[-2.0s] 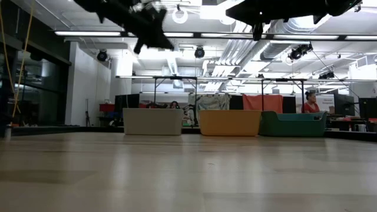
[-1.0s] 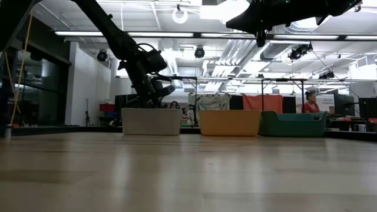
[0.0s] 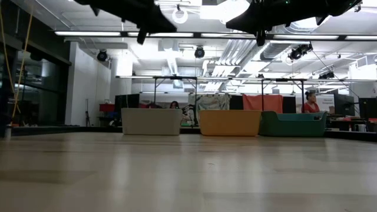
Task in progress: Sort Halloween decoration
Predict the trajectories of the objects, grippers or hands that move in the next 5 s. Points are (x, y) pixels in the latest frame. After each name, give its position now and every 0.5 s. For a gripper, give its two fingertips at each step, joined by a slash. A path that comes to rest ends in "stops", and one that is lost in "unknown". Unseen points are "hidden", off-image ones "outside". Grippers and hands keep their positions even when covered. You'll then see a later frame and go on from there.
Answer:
robot's left gripper: (176, 32)/(176, 32) outside outside outside outside outside outside outside (98, 11)/(98, 11) (104, 44)/(104, 44) (103, 54)/(103, 54)
robot's right gripper: (226, 26)/(226, 26) (226, 24)/(226, 24) (226, 9)/(226, 9) outside outside outside outside outside outside outside (257, 4)/(257, 4)

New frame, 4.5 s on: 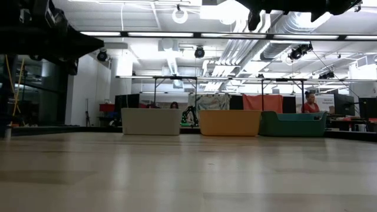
robot's left gripper: (104, 44)/(104, 44) (103, 54)/(103, 54) (102, 58)/(102, 58) (102, 58)/(102, 58) (101, 49)/(101, 49) stops
robot's right gripper: outside (257, 4)/(257, 4) (263, 19)/(263, 19) (272, 42)/(272, 42) (279, 83)/(279, 83) (291, 56)/(291, 56) (295, 47)/(295, 47) (297, 51)/(297, 51) stops

